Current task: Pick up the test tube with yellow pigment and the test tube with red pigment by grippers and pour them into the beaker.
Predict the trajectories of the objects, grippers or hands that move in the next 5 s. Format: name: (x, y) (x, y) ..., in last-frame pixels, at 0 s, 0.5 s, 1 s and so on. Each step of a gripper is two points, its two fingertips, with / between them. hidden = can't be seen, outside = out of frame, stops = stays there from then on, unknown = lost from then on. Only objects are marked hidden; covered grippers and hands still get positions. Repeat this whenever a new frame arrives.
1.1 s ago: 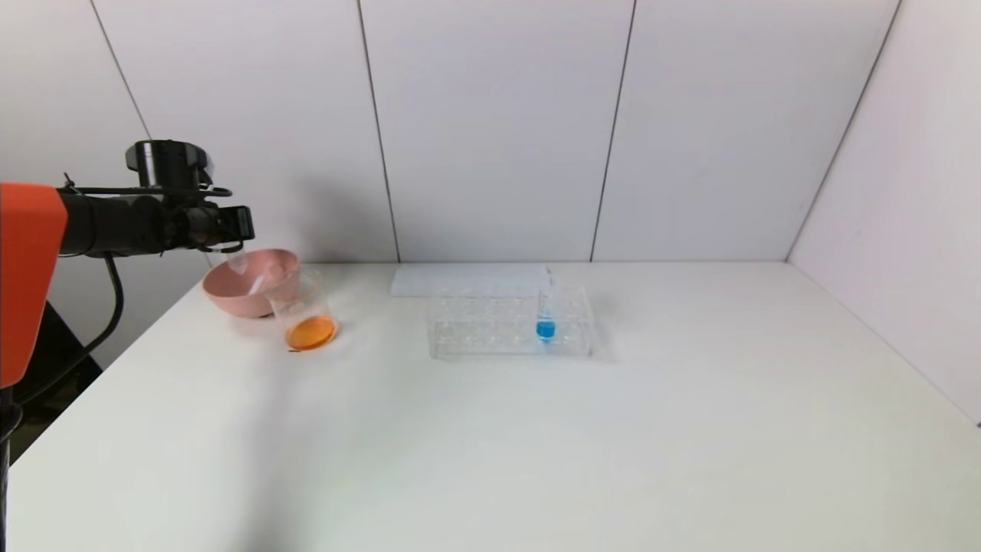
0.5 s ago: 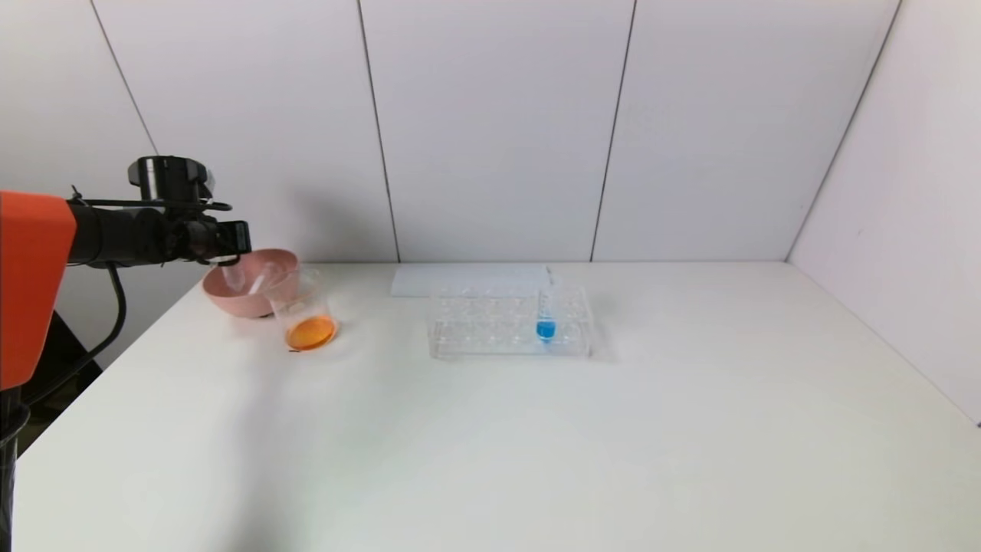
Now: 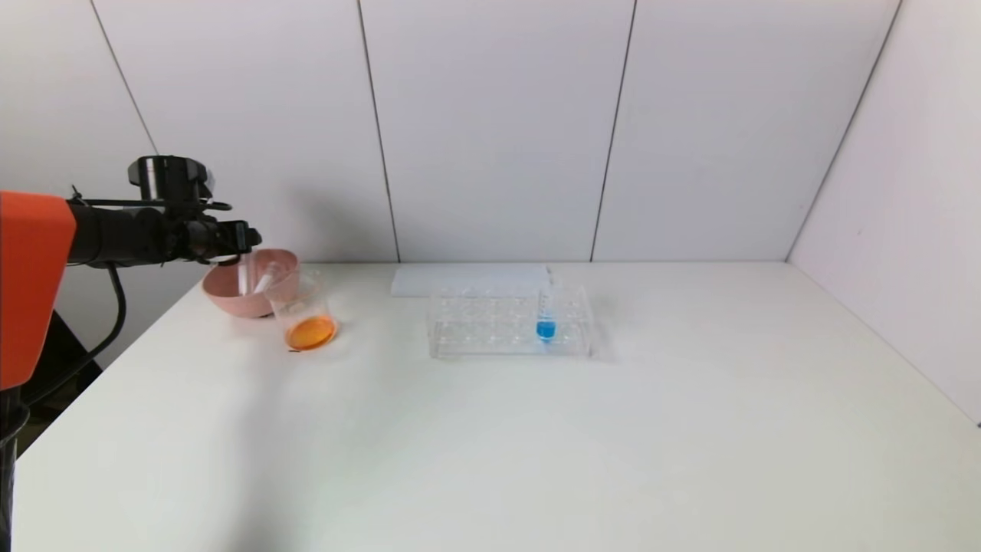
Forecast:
robot's left gripper: (203, 244)/(254, 238) (189, 226)/(253, 220) (139, 158)/(218, 157) (91, 126)/(187, 135) (37, 112)/(147, 144) outside/(9, 145) outside outside outside outside outside

